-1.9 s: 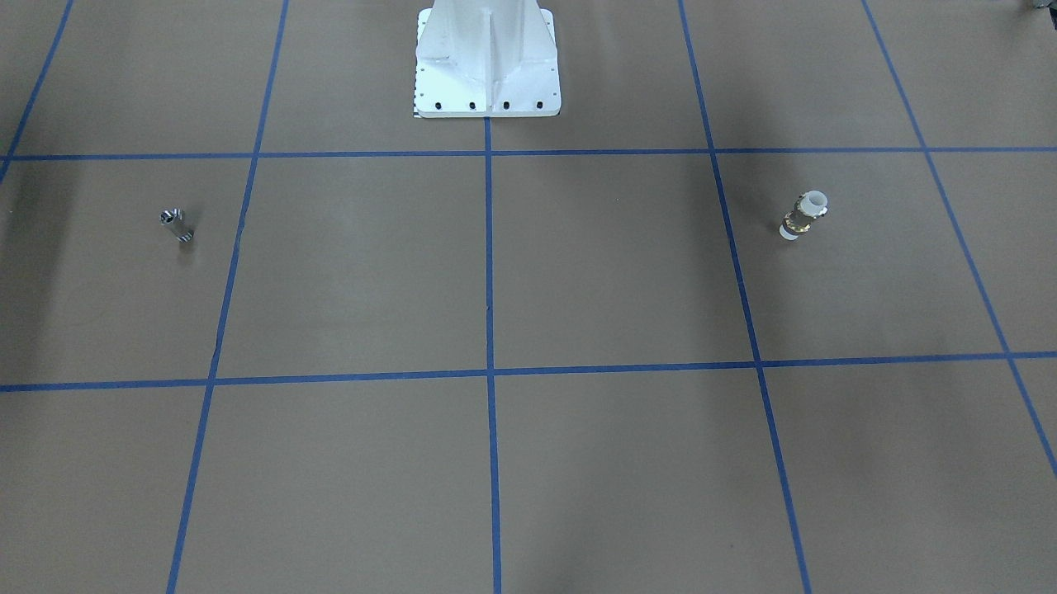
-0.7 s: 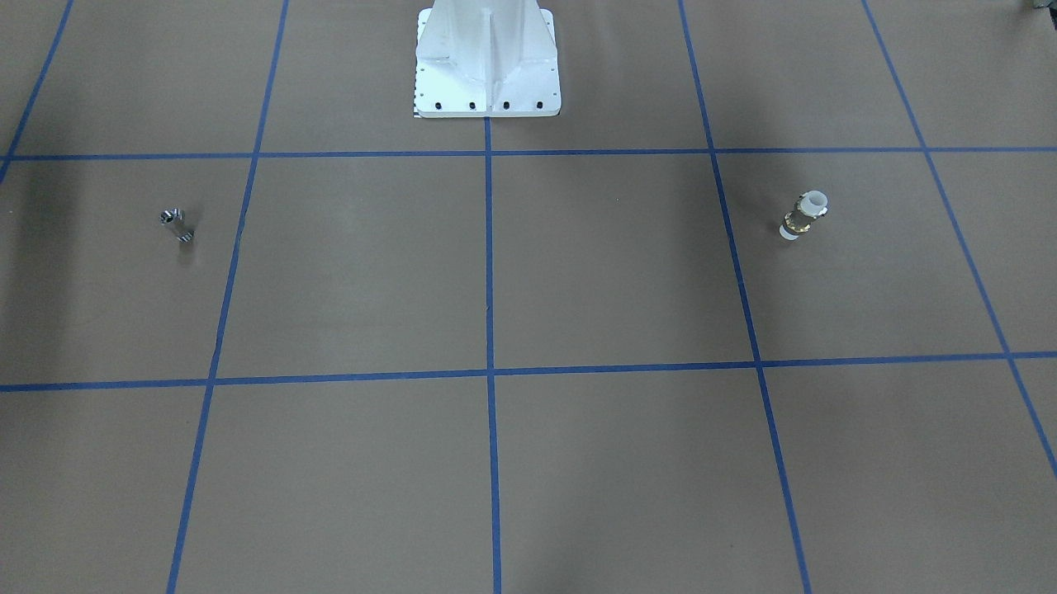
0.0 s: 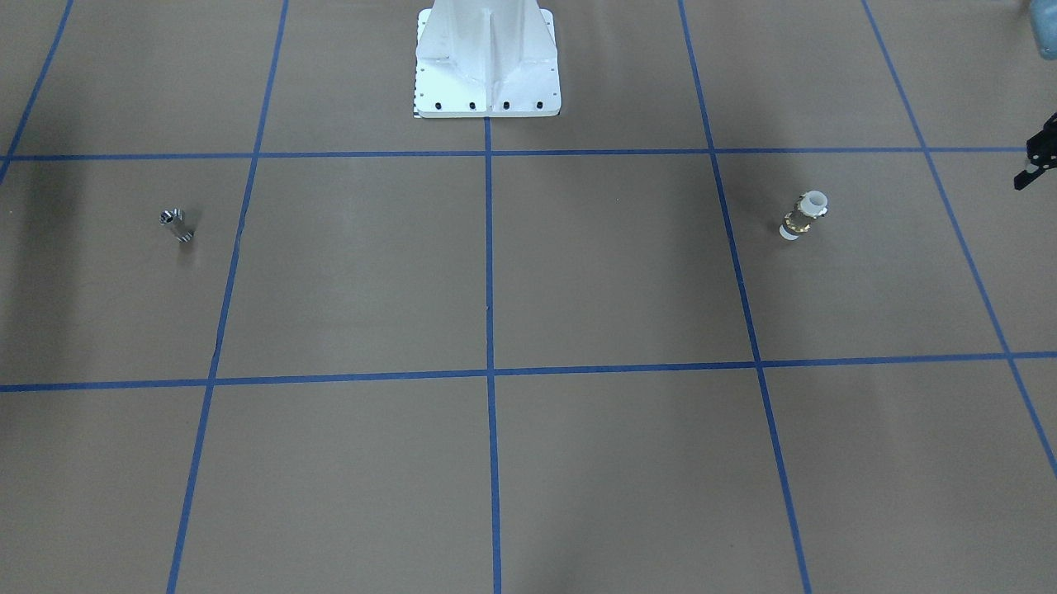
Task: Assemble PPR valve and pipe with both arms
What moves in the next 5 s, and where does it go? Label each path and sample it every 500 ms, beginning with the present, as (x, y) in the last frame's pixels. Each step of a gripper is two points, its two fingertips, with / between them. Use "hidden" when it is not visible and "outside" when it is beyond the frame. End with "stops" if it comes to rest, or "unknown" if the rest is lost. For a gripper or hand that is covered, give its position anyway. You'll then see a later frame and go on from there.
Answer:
white and brass PPR valve: (803, 214) (803, 214) (803, 214) (803, 214) (803, 214) (803, 214) (802, 215) (800, 216) (799, 216) (726, 218) (646, 219)
robot's left gripper: outside/(1020, 187) (969, 229)/(911, 204) (883, 218)/(828, 204) (845, 210)/(791, 201) (840, 208)/(787, 200) (832, 210)/(779, 204) (827, 212)/(777, 207) (823, 214)/(782, 209) (814, 213)/(788, 210) (791, 214)/(765, 211) (687, 211)/(660, 209)

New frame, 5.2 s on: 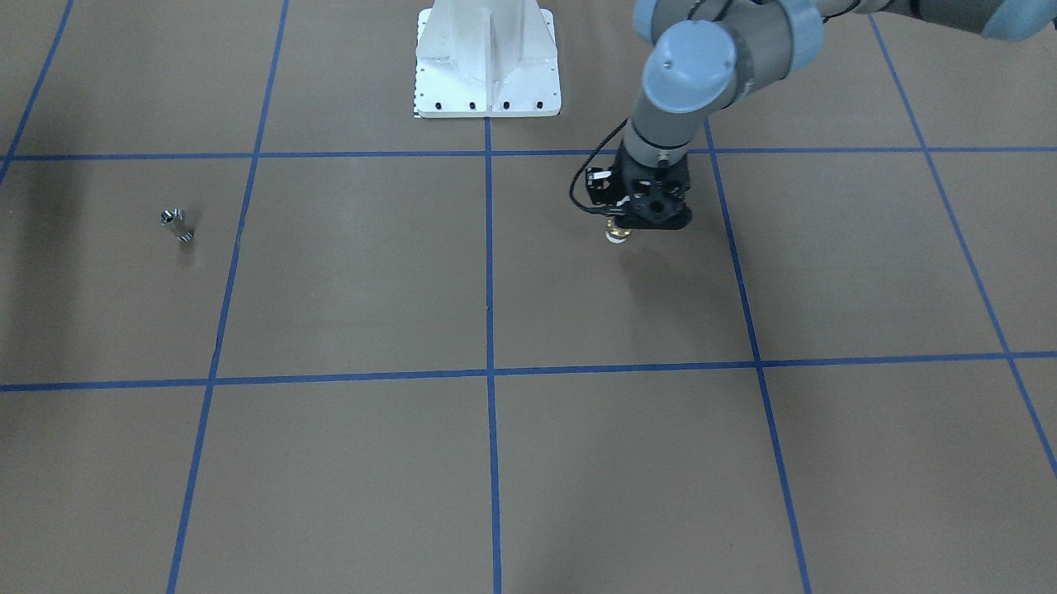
white and brass PPR valve: (621, 219) (550, 237) (500, 249) (494, 248) (488, 248) stops
robot's left gripper: (641, 214)/(613, 214) (538, 244)/(511, 244) (509, 243)/(482, 244) (503, 242)/(475, 243) (502, 242)/(475, 243) (504, 242)/(472, 243) (509, 230)/(454, 229) (592, 184)/(530, 176) (728, 174)/(664, 158) (846, 192)/(780, 167) (862, 199)/(796, 175)
robot's right gripper: outside outside outside outside outside outside outside outside outside (97, 213)/(34, 214) (165, 202)/(103, 199)

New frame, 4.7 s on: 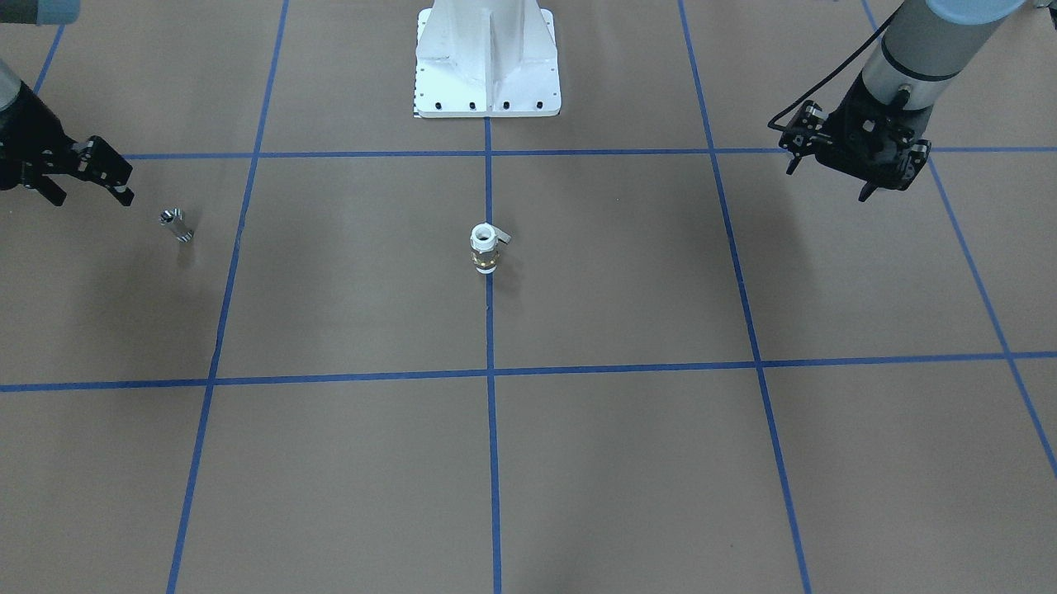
small metal pipe fitting: (177, 224) (177, 224) (177, 224) (177, 224) (177, 223) (178, 222) (205, 222) (267, 225) (329, 227) (383, 225) (437, 222)
robot's left gripper: (860, 197)/(794, 172) (863, 200)/(797, 175) (863, 200)/(797, 176) (862, 200)/(796, 175) (861, 199)/(796, 174) (861, 199)/(796, 174) (861, 199)/(795, 174) (864, 199)/(798, 175) (947, 214)/(874, 192) outside outside
robot's right gripper: (131, 205)/(68, 203) (182, 204)/(121, 201) (197, 219)/(139, 219) (201, 233)/(153, 234) (194, 235)/(149, 234) (184, 235)/(162, 235) (182, 230)/(165, 230) (240, 246)/(222, 246) (333, 242)/(313, 240) (391, 232)/(372, 229) (451, 218)/(432, 213)

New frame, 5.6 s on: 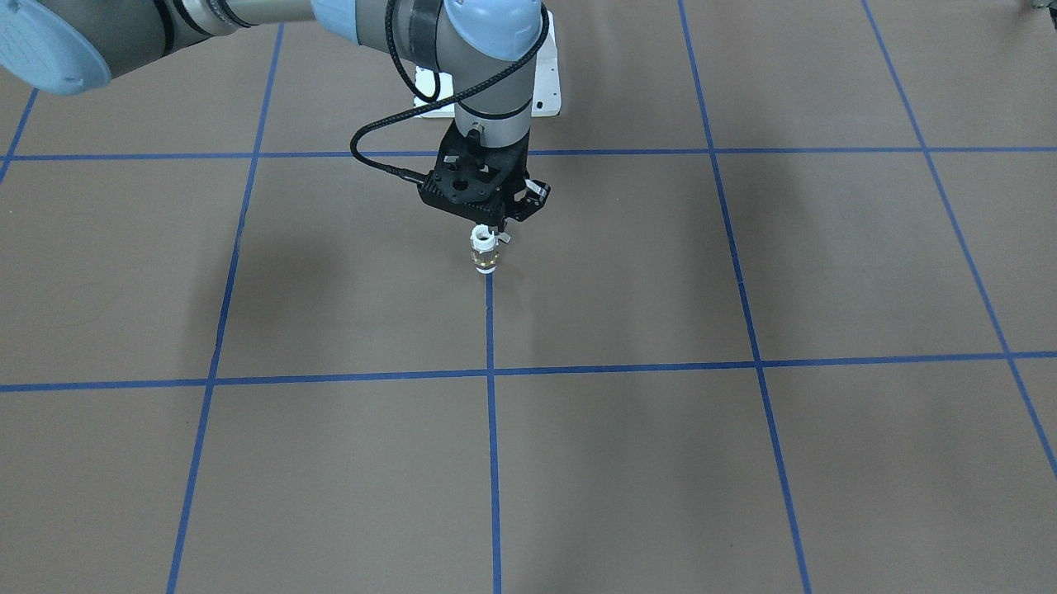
robot's right gripper: (501, 237)/(483, 230) (492, 243)/(474, 236) (490, 242)/(473, 235) (490, 240)/(472, 234) (490, 240)/(473, 233) (489, 240)/(471, 234) (491, 243)/(473, 236) (488, 244)/(471, 238) (490, 245)/(472, 239) (487, 249)/(470, 243) (501, 254)/(454, 239)

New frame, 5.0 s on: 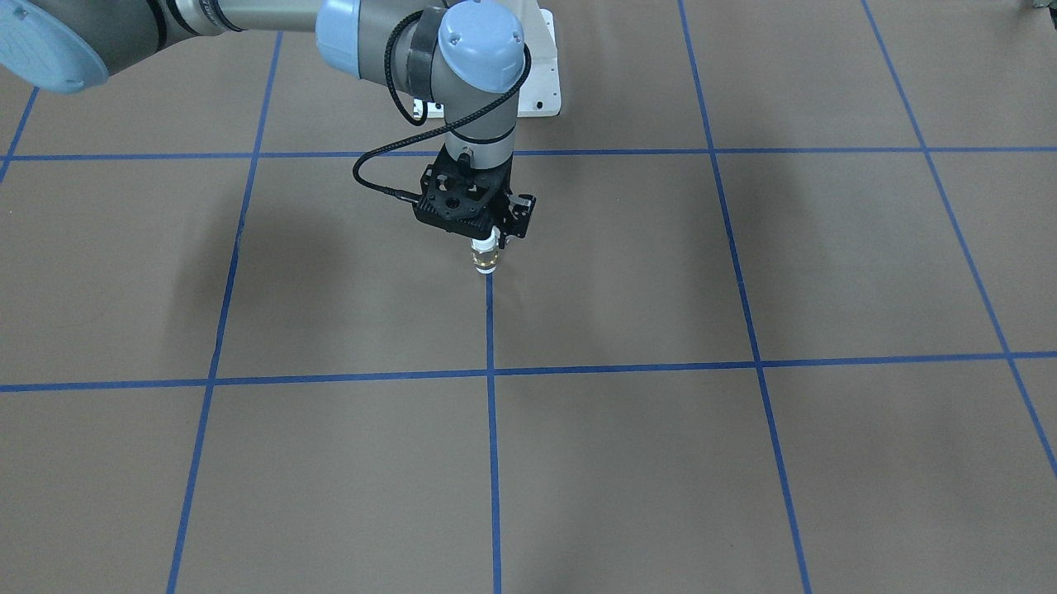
robot's right gripper: (501, 254)/(454, 239) (491, 265)/(428, 248) (360, 312)/(285, 302) (117, 339)/(27, 344) outside outside outside outside stops

